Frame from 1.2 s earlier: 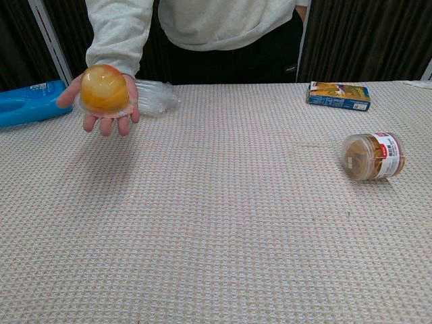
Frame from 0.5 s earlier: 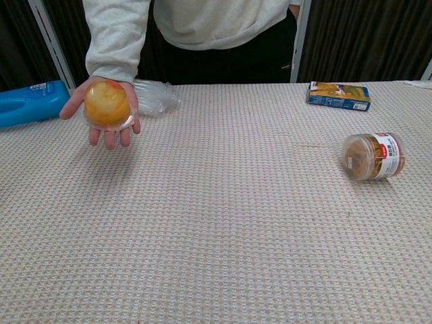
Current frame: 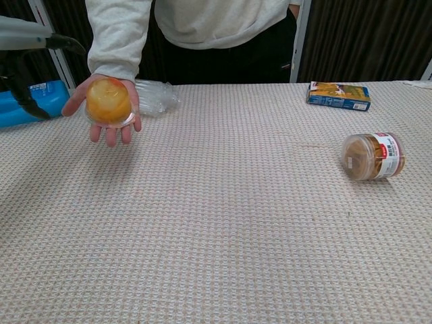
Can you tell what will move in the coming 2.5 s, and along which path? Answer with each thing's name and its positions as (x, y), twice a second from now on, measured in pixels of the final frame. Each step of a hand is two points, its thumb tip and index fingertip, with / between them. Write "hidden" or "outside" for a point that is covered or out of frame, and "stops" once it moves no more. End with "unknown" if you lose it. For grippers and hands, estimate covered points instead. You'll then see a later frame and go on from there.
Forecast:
orange fruit jelly cup: (109, 103) (110, 98) (102, 87) (65, 99) (34, 162) (39, 211)
left hand (robot): (49, 118)/(85, 54) (118, 120)/(138, 84) (129, 87)/(126, 80) (97, 97)/(89, 91) (65, 158)/(56, 153) (58, 209)/(51, 204)
hand (human) on the right: (65, 114)/(95, 140) (65, 111)/(96, 135) (55, 108)/(86, 129) (71, 114)/(101, 132) (77, 117)/(106, 135) (73, 117)/(102, 136)

